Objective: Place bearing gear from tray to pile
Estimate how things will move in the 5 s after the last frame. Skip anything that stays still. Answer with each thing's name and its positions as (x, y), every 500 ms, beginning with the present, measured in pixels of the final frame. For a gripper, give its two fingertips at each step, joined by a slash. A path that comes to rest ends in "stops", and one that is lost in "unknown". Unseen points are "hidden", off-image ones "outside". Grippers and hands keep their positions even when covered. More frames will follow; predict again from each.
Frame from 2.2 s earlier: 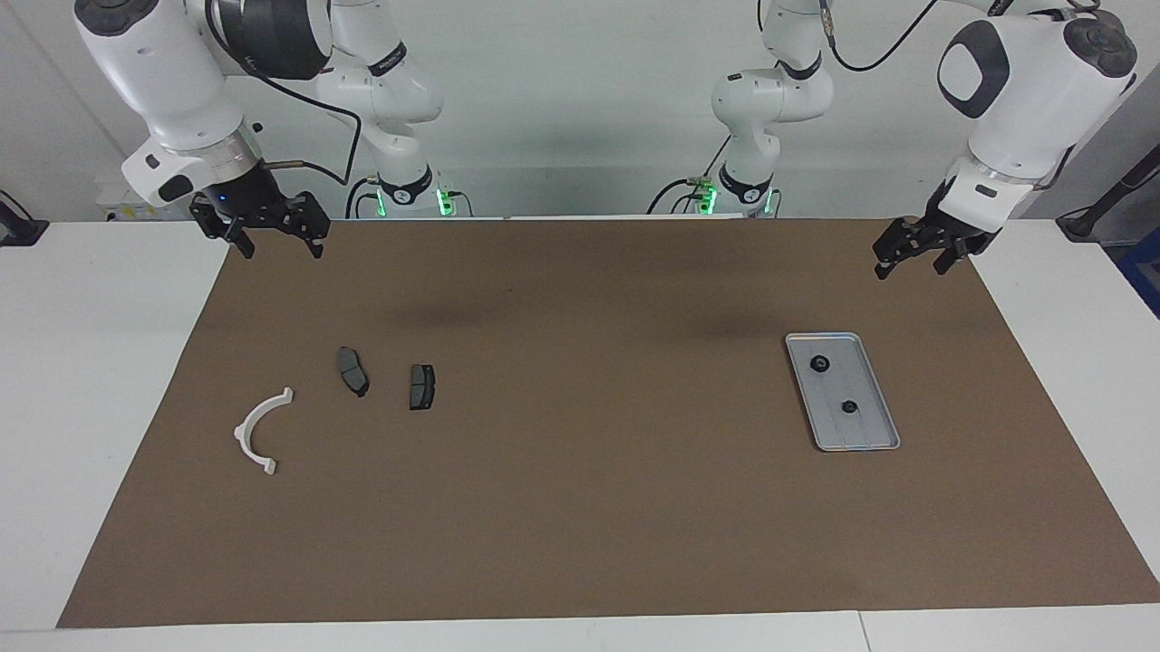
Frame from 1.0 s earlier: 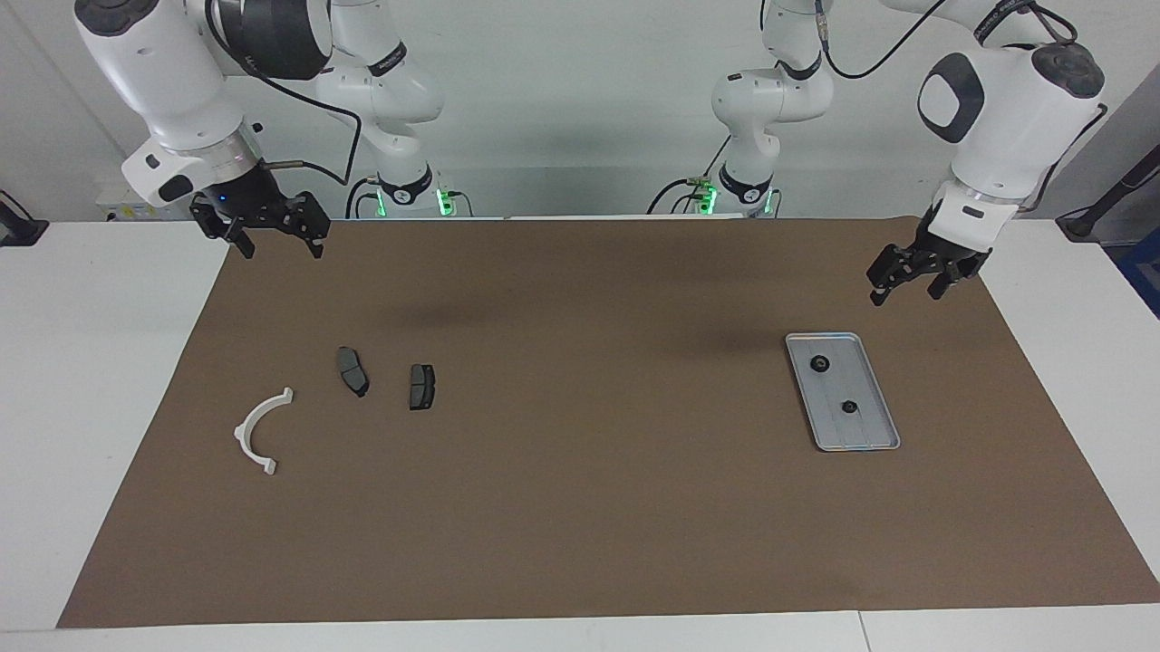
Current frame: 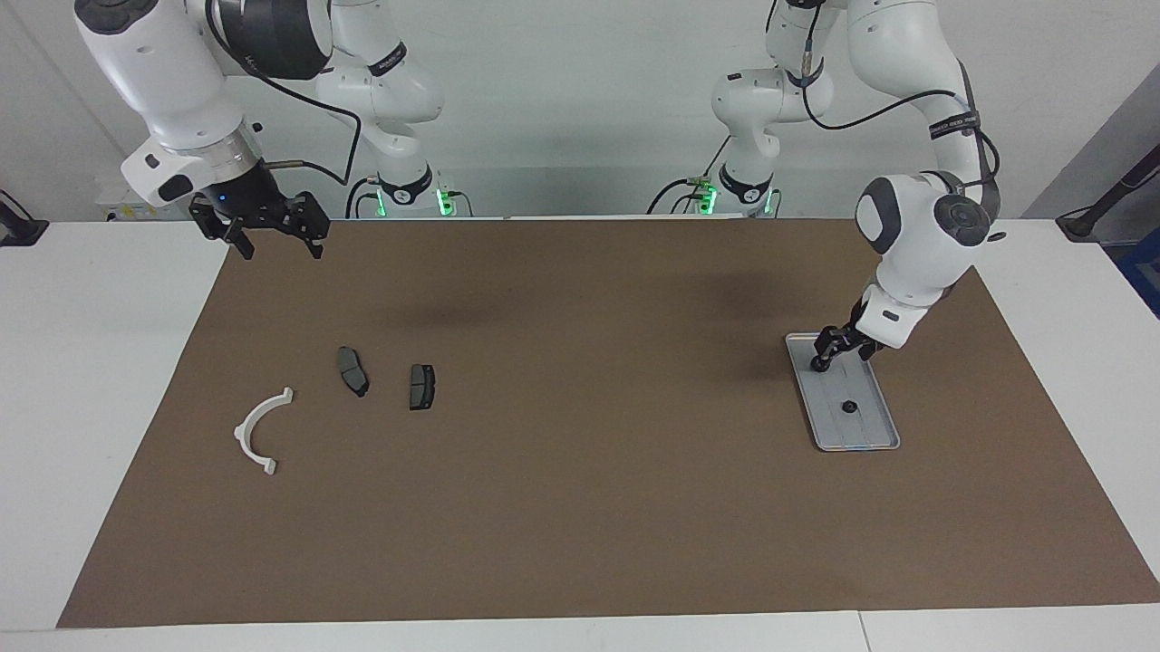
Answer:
larger black bearing gear: (819, 364) (819, 364) (819, 364) (819, 364) (819, 365) (818, 367) (718, 381) hidden hidden hidden hidden
robot's left gripper: (825, 364)/(862, 357) (812, 359)/(847, 352) (807, 364)/(842, 357) (806, 370)/(840, 363) (812, 370)/(830, 366) (820, 372)/(837, 368) (723, 385)/(739, 379) (599, 397)/(615, 389) (581, 401)/(597, 393) (581, 402)/(597, 394) (578, 412)/(619, 390)

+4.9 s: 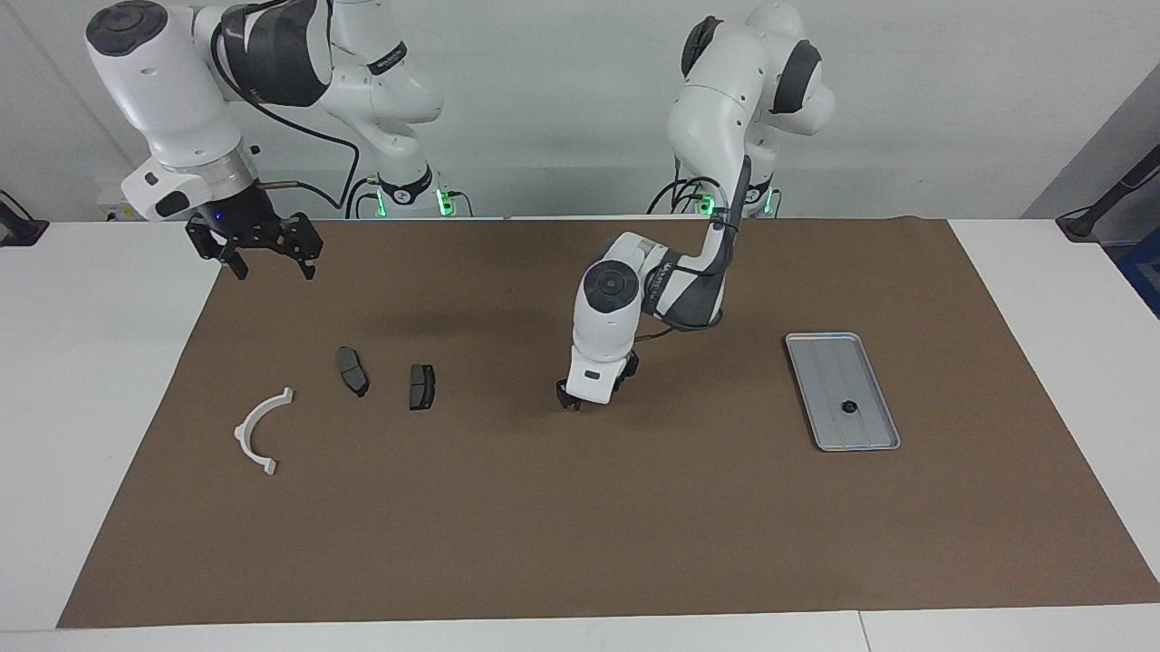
robot's left gripper: (576, 407)/(610, 390) (613, 413)/(654, 387) (665, 422)/(703, 392) (790, 402)/(834, 384) (819, 399)/(865, 389) (835, 402)/(868, 396) (850, 400)/(875, 396) (850, 408)/(875, 404) (852, 408)/(876, 404) (847, 411)/(870, 406) (841, 411)/(865, 406)
robot's right gripper: (246, 275)/(309, 275) (237, 282)/(300, 282) (293, 373)/(355, 370) (417, 383)/(475, 387) (517, 349)/(571, 353) (556, 361)/(608, 361) (552, 380)/(603, 381) (555, 388)/(604, 389) stops

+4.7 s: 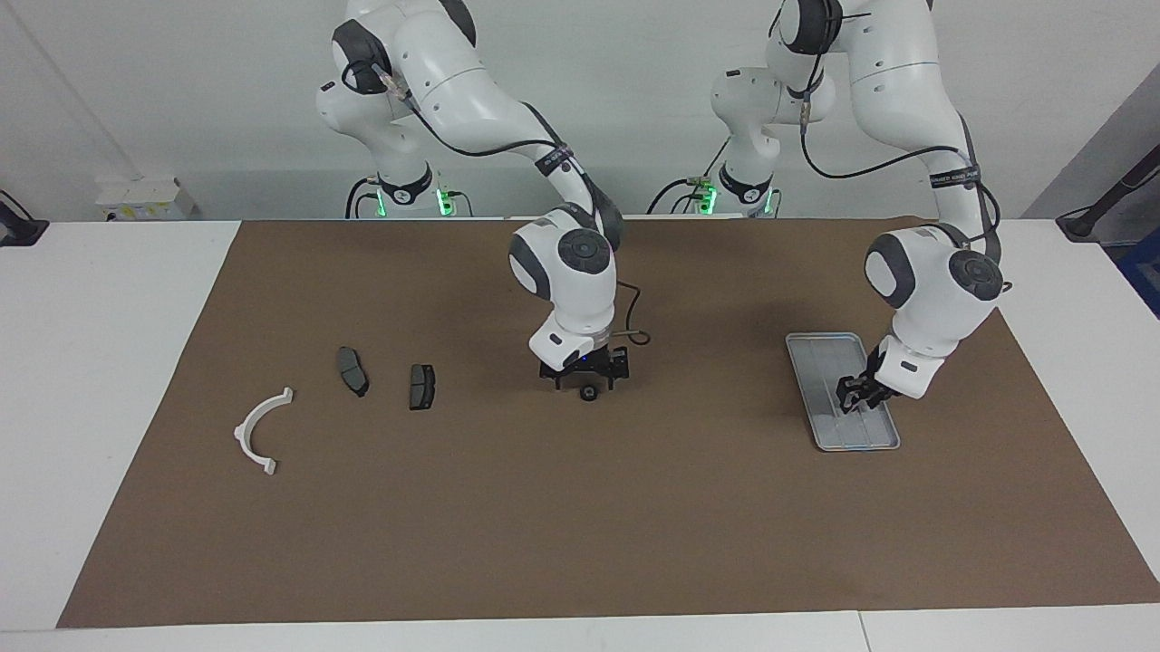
larger black bearing gear: (589, 391) (589, 391) (588, 390) (568, 396) (477, 416) (367, 435) (346, 440) (326, 445) stops
smaller black bearing gear: (848, 406) (848, 406) (848, 406) (848, 406) (848, 406) (823, 401) (761, 389) (699, 378) (613, 358) (572, 363) (567, 369)
robot's left gripper: (846, 411)/(870, 406) (840, 411)/(862, 406) (839, 411)/(862, 406) (838, 410)/(862, 406) (839, 409)/(858, 405) (844, 410)/(855, 407) (818, 410)/(829, 407) (724, 391)/(734, 386) (608, 358)/(618, 352) (560, 366)/(570, 361) (561, 376)/(571, 370)
robot's right gripper: (561, 387)/(609, 388) (560, 388)/(608, 389) (568, 390)/(603, 390) (577, 390)/(594, 390) (478, 410)/(498, 408) (314, 438)/(335, 433) (313, 450)/(333, 446) (310, 448)/(329, 443) (309, 444)/(331, 438) (292, 438)/(348, 429) (281, 439)/(340, 428)

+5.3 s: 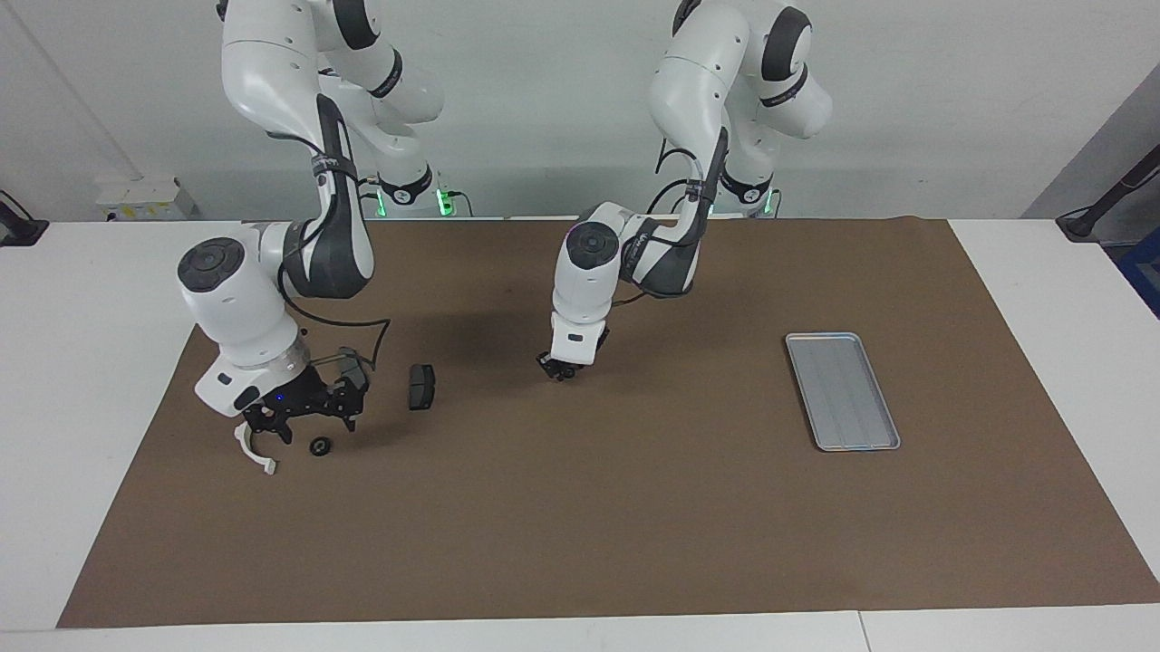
smaller black bearing gear: (569, 371) (569, 371) (569, 371) (569, 371) (569, 371) (569, 371) (569, 371) (556, 377) (521, 391) (419, 420) (360, 430)
robot's left gripper: (557, 379)/(575, 368) (560, 381)/(591, 360) (657, 363)/(695, 335) (784, 308)/(828, 288) (856, 261)/(903, 250) (846, 252)/(896, 243) (846, 254)/(896, 246) (860, 265)/(910, 256) (855, 265)/(906, 257) (833, 258)/(887, 252) (834, 257)/(888, 252)
robot's right gripper: (292, 439)/(350, 428) (330, 431)/(387, 422) (361, 422)/(416, 420) (494, 381)/(546, 382) (542, 359)/(590, 361) (541, 359)/(586, 362) (551, 364)/(593, 366) (565, 368)/(580, 369) (534, 383)/(544, 383) (414, 414)/(425, 413) (353, 423)/(363, 421)

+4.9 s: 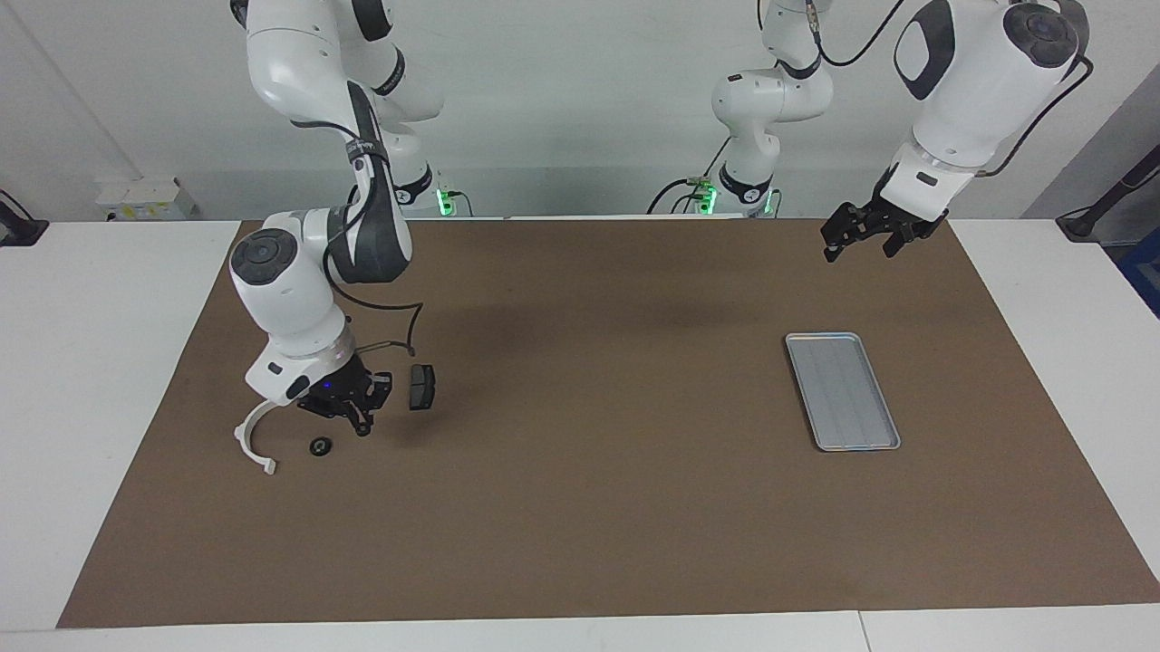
robot's right gripper: (358, 423)/(369, 421) (347, 425)/(358, 423) (353, 429)/(363, 426) (358, 437)/(368, 434) (360, 438)/(370, 436) (363, 441)/(373, 439) (347, 440)/(385, 432) (320, 424)/(373, 414) (279, 333)/(345, 324) (264, 266)/(332, 261) (261, 224)/(331, 219)

